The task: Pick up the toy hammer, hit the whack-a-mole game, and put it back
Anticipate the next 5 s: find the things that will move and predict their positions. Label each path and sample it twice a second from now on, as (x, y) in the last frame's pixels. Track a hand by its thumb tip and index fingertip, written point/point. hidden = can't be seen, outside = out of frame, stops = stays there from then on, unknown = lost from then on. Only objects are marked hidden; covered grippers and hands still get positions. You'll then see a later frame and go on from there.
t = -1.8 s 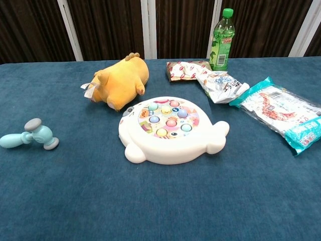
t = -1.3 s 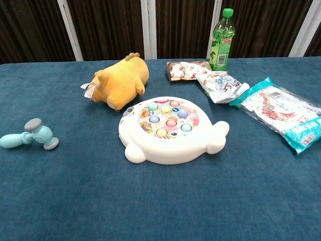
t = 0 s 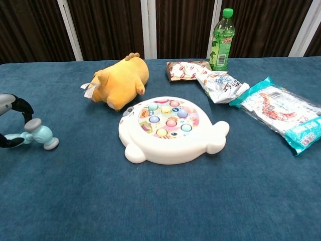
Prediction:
light blue toy hammer: (32, 137) (32, 137) (32, 137) (33, 136) (37, 128) (48, 99) (90, 73) (121, 75) (136, 83) (142, 90) (144, 91)
five-fingered robot hand: (24, 139)/(28, 127) (30, 141)/(33, 129) (32, 143)/(35, 130) (34, 141)/(36, 131) (39, 133)/(37, 124) (48, 105)/(47, 95) (90, 78)/(91, 67) (123, 80)/(127, 68) (139, 88)/(144, 77) (144, 94)/(150, 83) (146, 95)/(153, 84)

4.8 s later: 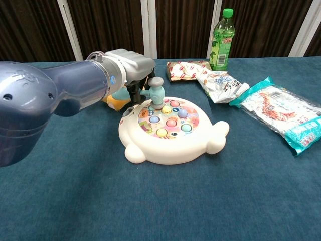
light blue toy hammer: (142, 94) (147, 86) (150, 90) (151, 97) (146, 92) (108, 87) (52, 112) (54, 126) (62, 133) stops
five-fingered robot hand: (144, 98)/(151, 87) (149, 90)/(156, 79) (152, 94)/(158, 83) (154, 102)/(160, 90) (148, 97)/(154, 85) (109, 91)/(111, 80) (53, 117)/(51, 107) (54, 130)/(52, 121) (62, 137)/(61, 128) (63, 140)/(63, 129) (60, 146)/(64, 129)

